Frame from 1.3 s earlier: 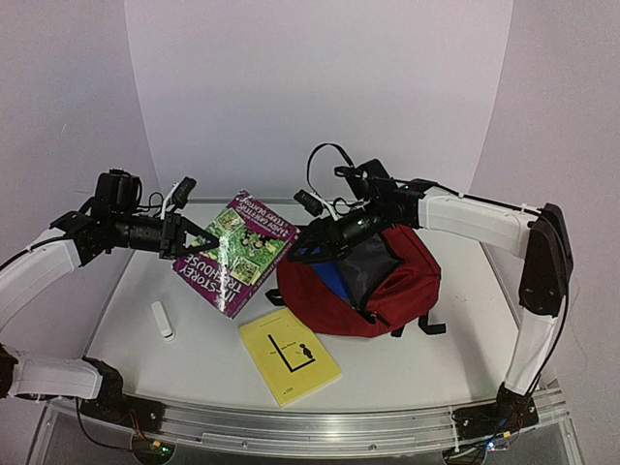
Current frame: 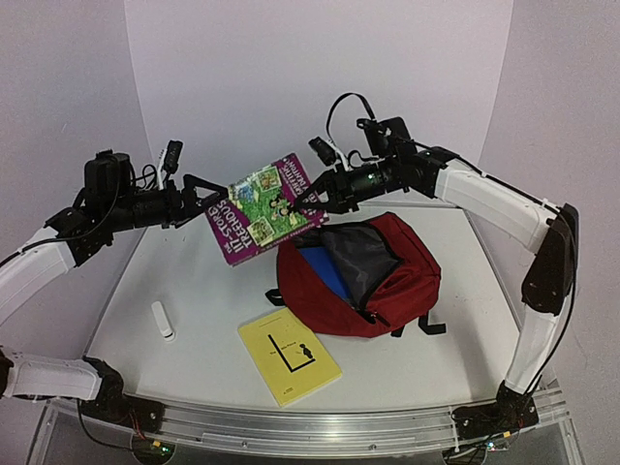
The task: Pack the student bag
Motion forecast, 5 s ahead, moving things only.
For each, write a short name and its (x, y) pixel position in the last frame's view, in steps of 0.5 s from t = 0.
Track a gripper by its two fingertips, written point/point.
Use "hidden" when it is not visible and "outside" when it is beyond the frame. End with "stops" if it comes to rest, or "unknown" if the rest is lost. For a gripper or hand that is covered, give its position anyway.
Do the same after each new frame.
purple Treehouse book: (263, 209) (273, 196) (282, 183) (292, 170) (297, 185) (300, 193) (306, 190) (302, 195) (299, 200) (275, 212) (252, 199)
robot's left gripper: (211, 205)/(228, 194) (234, 213)/(244, 191) (271, 198)/(276, 179) (279, 187)/(280, 181) (282, 200)/(284, 196) (279, 207)/(281, 203) (284, 216)/(288, 203) (289, 211)/(294, 195) (290, 206)/(291, 203) (262, 226)/(264, 221) (236, 212)/(238, 207)
robot's right gripper: (298, 204)/(300, 206) (320, 170)/(322, 174) (318, 179)/(319, 185) (317, 183)/(318, 190) (323, 193)/(331, 211) (329, 219)/(331, 224) (334, 206)/(335, 209) (329, 206)/(330, 210) (323, 221)/(328, 226) (325, 225)/(348, 225) (323, 269)/(346, 256)

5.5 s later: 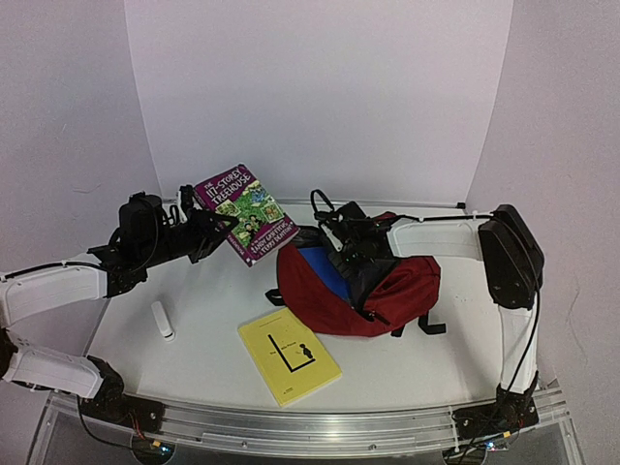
purple Treehouse book: (246, 214) (272, 238) (317, 236) (320, 249) (324, 262) (328, 275) (331, 277) (333, 278) (335, 280) (337, 283) (339, 285)
red backpack: (356, 277) (360, 269) (356, 270) (358, 272) (359, 273) (360, 275) (360, 279) (359, 282) (359, 285) (361, 288) (364, 290)
robot's left gripper: (232, 226)/(235, 220) (256, 247)/(259, 242) (304, 244)/(306, 239) (313, 270)/(315, 264) (326, 265)/(330, 259) (313, 285)/(318, 281) (323, 280)/(334, 273) (283, 271)/(316, 264) (273, 264)/(299, 281) (296, 265)/(302, 296) (303, 281)/(302, 308)
robot's right gripper: (344, 259)/(345, 258) (353, 223)/(353, 223) (349, 223)/(349, 223) (350, 229)/(350, 229) (349, 234)/(349, 234) (354, 228)/(354, 228) (347, 238)/(347, 238) (346, 242)/(346, 241) (356, 261)/(357, 260) (359, 264)/(360, 263) (358, 267)/(359, 267)

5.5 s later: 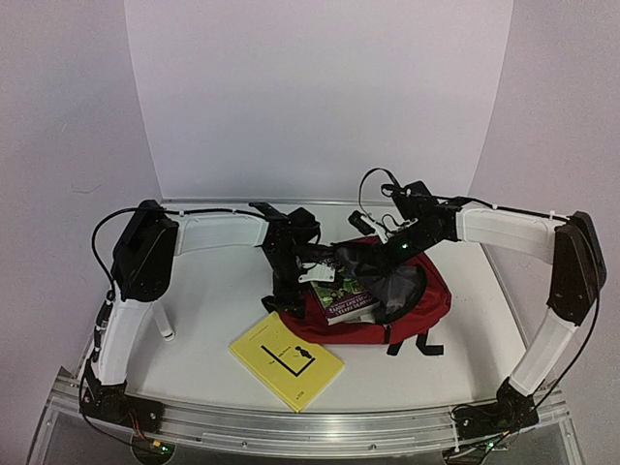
purple Treehouse book: (340, 287) (343, 288) (348, 284) (352, 281) (346, 282) (340, 288) (338, 290) (338, 290) (338, 288) stops
yellow book: (286, 359) (286, 359) (289, 360) (293, 360) (293, 360) (293, 360) (293, 360) (293, 360) (289, 356) (286, 350) (286, 345)
robot's left gripper: (307, 291)/(302, 319) (312, 305)/(311, 308) (310, 303)/(310, 303) (303, 282)/(303, 283) (299, 290)/(299, 298) (286, 273)/(299, 298) (260, 283)/(288, 299) (217, 323)/(248, 312) (219, 324)/(249, 313) (243, 325)/(265, 319) (252, 309)/(261, 307)
robot's right gripper: (357, 273)/(357, 272) (357, 273)/(358, 273) (365, 262)/(365, 262) (371, 251)/(371, 251) (367, 235)/(367, 235) (362, 235)/(381, 231) (375, 255)/(392, 250) (340, 338)/(343, 314) (336, 390)/(335, 363) (323, 378)/(325, 348) (325, 373)/(327, 344)

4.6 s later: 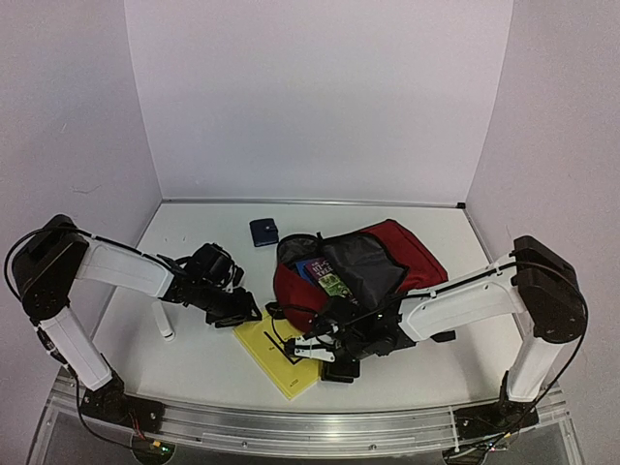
purple Treehouse book: (337, 287) (342, 284) (349, 280) (354, 277) (358, 276) (362, 277) (364, 277) (364, 277) (364, 277) (366, 277) (377, 277)
yellow book: (285, 349) (287, 343) (292, 336) (296, 324) (300, 322) (304, 332) (306, 337) (306, 337) (306, 338) (305, 337) (314, 321)
red backpack: (358, 283) (363, 279) (369, 276) (373, 274) (377, 272) (381, 272) (384, 272) (384, 272) (384, 272) (385, 272) (394, 271)
robot's left gripper: (245, 323)/(262, 318) (256, 301)/(264, 299) (264, 298)/(269, 298) (265, 287)/(268, 286) (288, 266)/(290, 265) (289, 274)/(293, 273) (261, 285)/(278, 277) (253, 328)/(273, 321) (259, 337)/(279, 330) (268, 336)/(285, 329) (278, 328)/(294, 321)
robot's right gripper: (324, 375)/(325, 346) (326, 372)/(328, 342) (333, 372)/(336, 337) (333, 362)/(336, 328) (332, 336)/(342, 303) (329, 303)/(345, 276) (329, 307)/(348, 280) (321, 323)/(339, 309) (321, 339)/(339, 329) (324, 341)/(335, 335) (324, 315)/(333, 312)

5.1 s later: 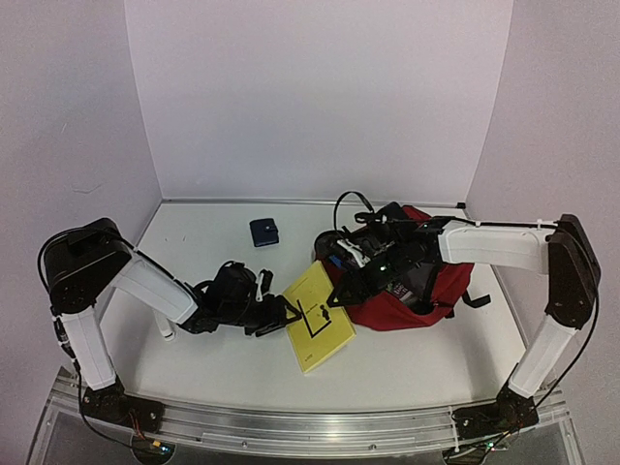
yellow book: (317, 317) (345, 307) (351, 307) (351, 307) (347, 302) (345, 301) (345, 299) (342, 305) (335, 326) (330, 324) (303, 289)
robot's left gripper: (286, 323)/(301, 316) (314, 317)/(330, 310) (316, 317)/(331, 310) (317, 317)/(332, 309) (315, 314)/(330, 307) (316, 314)/(331, 307) (299, 296)/(321, 298) (270, 290)/(290, 308) (289, 320)/(292, 327) (294, 321)/(294, 323) (267, 285)/(269, 284)
robot's right gripper: (329, 304)/(338, 300) (359, 285)/(374, 278) (376, 308)/(392, 300) (374, 311)/(386, 306) (370, 291)/(374, 290) (363, 297)/(367, 297) (370, 280)/(371, 280) (364, 304)/(364, 302) (365, 313)/(365, 311) (362, 308)/(361, 293) (382, 238)/(397, 224)

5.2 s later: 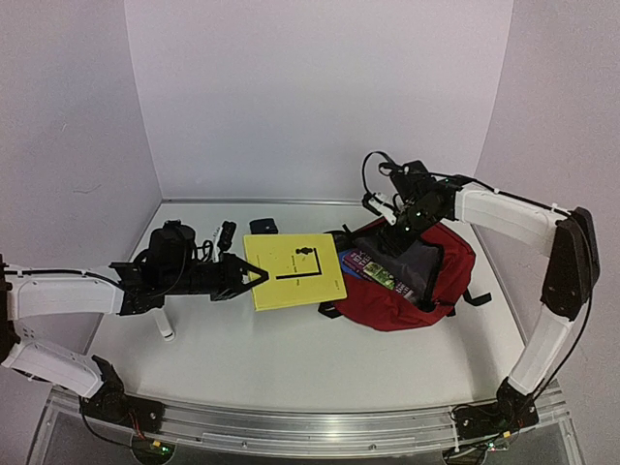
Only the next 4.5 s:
purple Treehouse book: (380, 277) (380, 277) (357, 265) (359, 262) (351, 269) (344, 274) (338, 279) (339, 280) (337, 284) (336, 286)
yellow book: (294, 270) (271, 275) (278, 276) (314, 271) (329, 252) (334, 254) (340, 253) (341, 259) stops
red backpack: (396, 271) (395, 273) (370, 269) (366, 267) (361, 271) (354, 274) (351, 277) stops
robot's left gripper: (264, 277)/(267, 276) (247, 283)/(249, 281) (250, 286)/(252, 283) (287, 280)/(288, 278) (307, 261)/(308, 258) (323, 265)/(324, 262) (342, 264)/(346, 253) (319, 267)/(345, 247) (298, 268)/(330, 271) (279, 264)/(311, 271)
robot's right gripper: (381, 249)/(396, 234) (391, 266)/(393, 264) (371, 231)/(371, 231) (367, 226)/(367, 226) (361, 227)/(361, 227) (353, 232)/(354, 232) (350, 237)/(350, 236) (362, 237)/(362, 237) (356, 249)/(369, 242) (374, 237)/(396, 230)

